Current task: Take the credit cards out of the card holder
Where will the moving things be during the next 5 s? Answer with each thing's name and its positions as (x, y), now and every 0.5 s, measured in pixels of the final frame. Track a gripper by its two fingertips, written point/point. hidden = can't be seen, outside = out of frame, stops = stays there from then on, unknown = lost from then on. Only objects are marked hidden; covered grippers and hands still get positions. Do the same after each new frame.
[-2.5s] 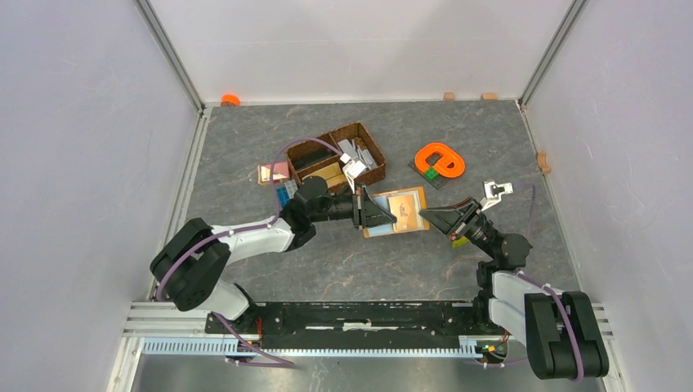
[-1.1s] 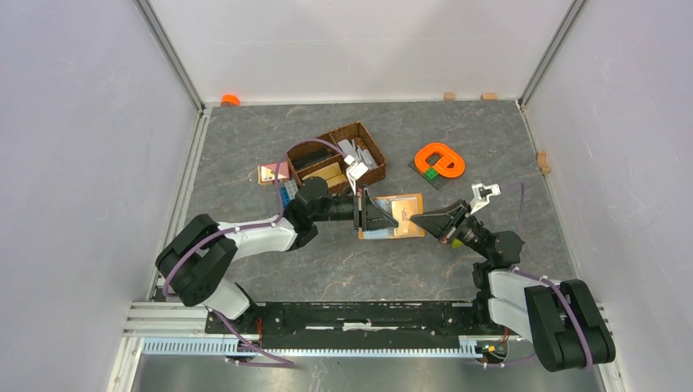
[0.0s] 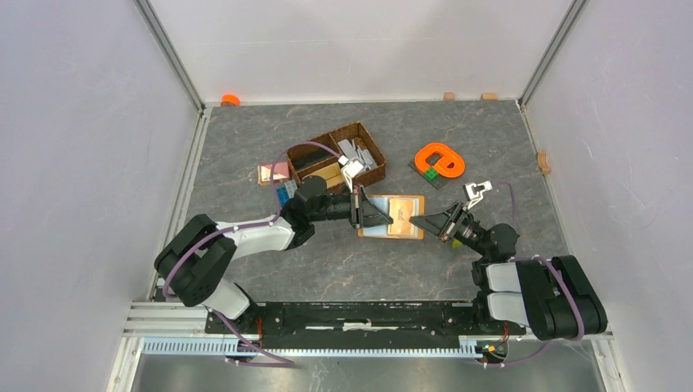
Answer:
orange card holder with clear sleeves: (391, 217) (395, 212) (405, 204) (416, 196) (420, 199) (423, 200) (423, 200) (422, 200) (424, 198) stops
gold credit card: (401, 217) (397, 212) (384, 204) (371, 196) hidden hidden hidden hidden hidden hidden (324, 178)
robot's left gripper: (392, 219)/(392, 219) (391, 214)/(394, 217) (394, 214)/(394, 214) (368, 198)/(368, 198) (338, 169)/(338, 169) (330, 171)/(330, 171) (321, 171)/(321, 171) (322, 159)/(329, 172) (307, 172)/(339, 181) (320, 194)/(347, 202) (318, 203)/(341, 210)
robot's right gripper: (411, 217)/(411, 217) (413, 214)/(413, 214) (415, 212)/(415, 212) (434, 200)/(434, 200) (441, 202)/(441, 202) (440, 204)/(440, 204) (439, 204)/(440, 204) (438, 204)/(439, 204) (436, 210)/(436, 210) (443, 205)/(443, 205) (445, 196)/(445, 196)

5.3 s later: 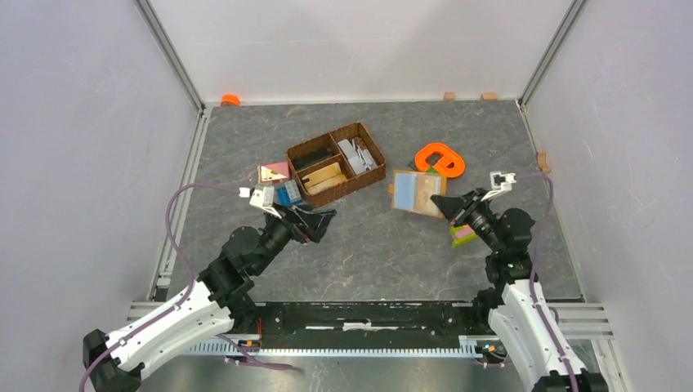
orange card holder with clear sleeves: (419, 194) (394, 210) (383, 219) (379, 224) (370, 226) (365, 226) (365, 227) (365, 232) (364, 232) (368, 233) (375, 228)
robot's left gripper: (313, 205)/(334, 209) (322, 212)/(345, 220) (336, 207)/(355, 217) (358, 211)/(367, 224) (360, 217)/(360, 217) (355, 216)/(355, 216) (356, 218)/(356, 218) (361, 222)/(361, 222) stops
robot's right gripper: (434, 195)/(434, 195) (406, 215)/(406, 214) (404, 215)/(405, 215) (398, 224)/(398, 224) (385, 226)/(387, 223) (390, 234)/(392, 231) (388, 237)/(389, 235) (384, 242)/(384, 242) (381, 244)/(381, 244) (380, 243)/(385, 235) (385, 230)/(385, 230)

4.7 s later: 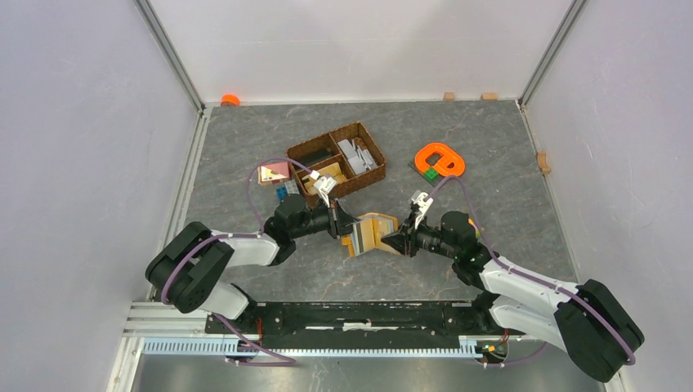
orange card holder with clear sleeves: (370, 233) (378, 225) (379, 222) (377, 222) (379, 222) (366, 217) (359, 216) (362, 213) (361, 200) (360, 204) (363, 208)
gold credit card with black stripe: (365, 235) (371, 225) (369, 222) (366, 222) (367, 222) (353, 219) (347, 218) (350, 215) (350, 201) (348, 206) (351, 210)
robot's left gripper: (366, 223)/(366, 223) (355, 214)/(362, 219) (357, 215)/(362, 224) (359, 219)/(360, 221) (359, 219)/(360, 220) (346, 217)/(346, 217) (341, 219)/(341, 220) (346, 211)/(346, 211) (344, 199)/(345, 200) (343, 205)/(343, 205) (346, 209)/(347, 210)
robot's right gripper: (382, 238)/(384, 235) (391, 226)/(391, 226) (390, 225)/(390, 225) (388, 228)/(388, 228) (394, 226)/(395, 225) (412, 216)/(422, 210) (391, 236)/(395, 229) (368, 223)/(372, 216) (363, 187)/(369, 179) (366, 209)/(370, 201) (364, 210)/(367, 204)

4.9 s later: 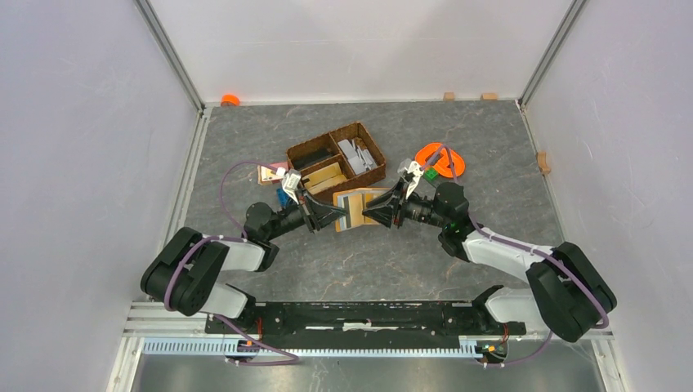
robot's right gripper: (364, 210)/(367, 204) (363, 211)/(365, 206) (362, 212)/(363, 209) (364, 216)/(364, 214) (359, 218)/(360, 210) (359, 217)/(359, 214) (363, 215)/(363, 215) (367, 214)/(367, 214) (370, 213)/(370, 213) (367, 215)/(367, 215) (363, 219)/(363, 219)

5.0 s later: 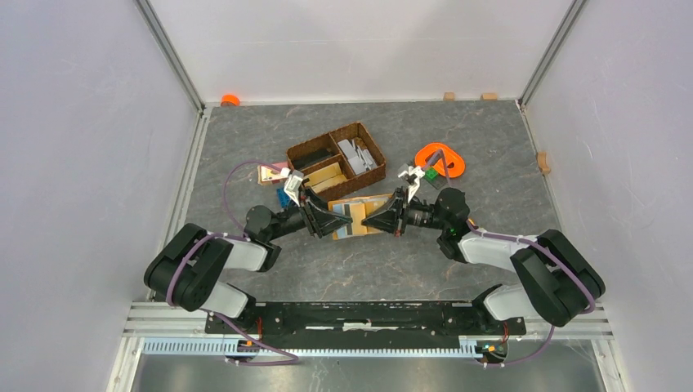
orange card holder with clear sleeves: (361, 215) (362, 218) (361, 218) (360, 218) (359, 217) (358, 216) (357, 215) (358, 215) (352, 212) (332, 203) (298, 194)
gold credit card with black stripe: (353, 219) (354, 221) (352, 221) (351, 222) (350, 221) (350, 220) (350, 220) (353, 219) (360, 211) (364, 188) (347, 164)
robot's left gripper: (350, 210)/(352, 217) (346, 205)/(351, 218) (347, 208)/(351, 219) (352, 213)/(352, 213) (352, 213)/(352, 213) (350, 212)/(350, 212) (350, 212)/(350, 212) (350, 212)/(350, 212) (345, 210)/(345, 210) (328, 200)/(329, 200) (287, 193)/(288, 193)
robot's right gripper: (362, 220)/(362, 220) (363, 222)/(363, 222) (363, 222)/(363, 222) (360, 222)/(360, 222) (366, 219)/(366, 219) (368, 219)/(368, 215) (360, 224)/(361, 220) (361, 221)/(361, 221) (369, 216)/(369, 216) (376, 199)/(376, 199) (354, 167)/(354, 167)

